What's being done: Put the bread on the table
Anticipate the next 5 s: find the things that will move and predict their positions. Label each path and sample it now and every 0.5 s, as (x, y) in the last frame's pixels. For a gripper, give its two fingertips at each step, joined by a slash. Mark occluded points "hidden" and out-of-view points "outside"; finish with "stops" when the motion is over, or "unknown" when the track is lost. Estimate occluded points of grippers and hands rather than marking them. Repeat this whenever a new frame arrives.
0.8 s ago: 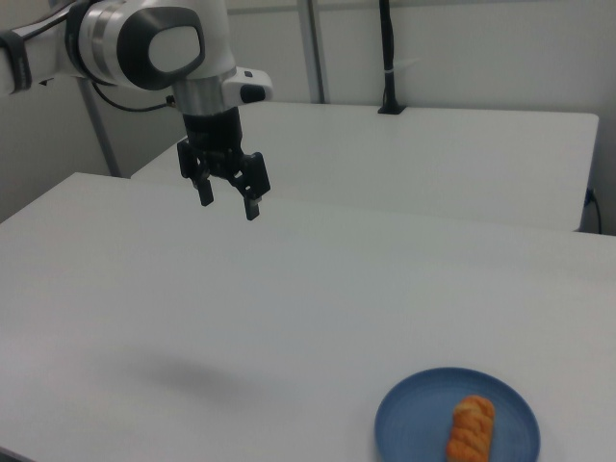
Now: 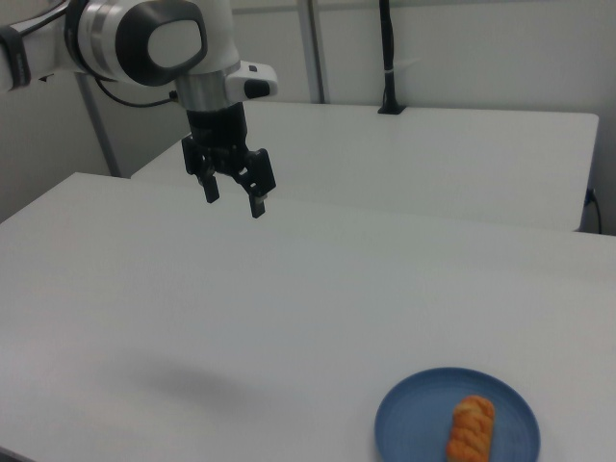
golden braided bread: (471, 435) (471, 435) (471, 435) (471, 435) (471, 435) (472, 436) (477, 437) (456, 406) (416, 354) (359, 320) (276, 313)
gripper: (257, 217)/(215, 204) (267, 218)/(224, 204) (346, 261)/(292, 250) (449, 343)/(389, 333) (493, 411)/(432, 400) (510, 443)/(449, 431) (494, 456)/(464, 450) (484, 447)/(475, 446) (455, 399)/(448, 397) (346, 295)/(340, 293) (241, 256)/(235, 255)

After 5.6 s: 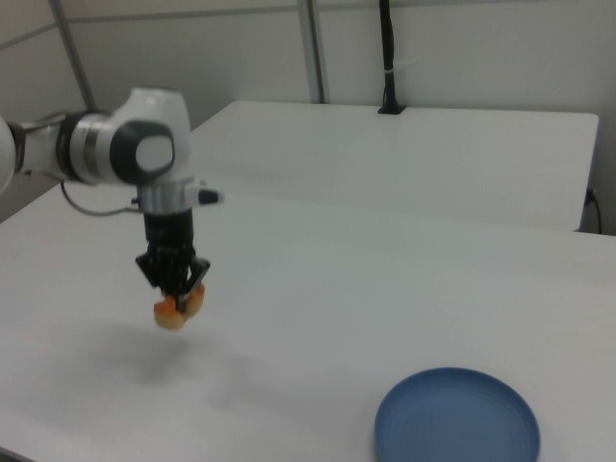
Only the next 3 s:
golden braided bread: (180, 304) (181, 326) (182, 348) (183, 358) stops
gripper: (179, 314)/(174, 313) (172, 362)/(164, 361) (185, 368)/(158, 364) (183, 365)/(147, 362) (184, 363)/(148, 360) (202, 309)/(167, 305) (226, 235)/(191, 224)

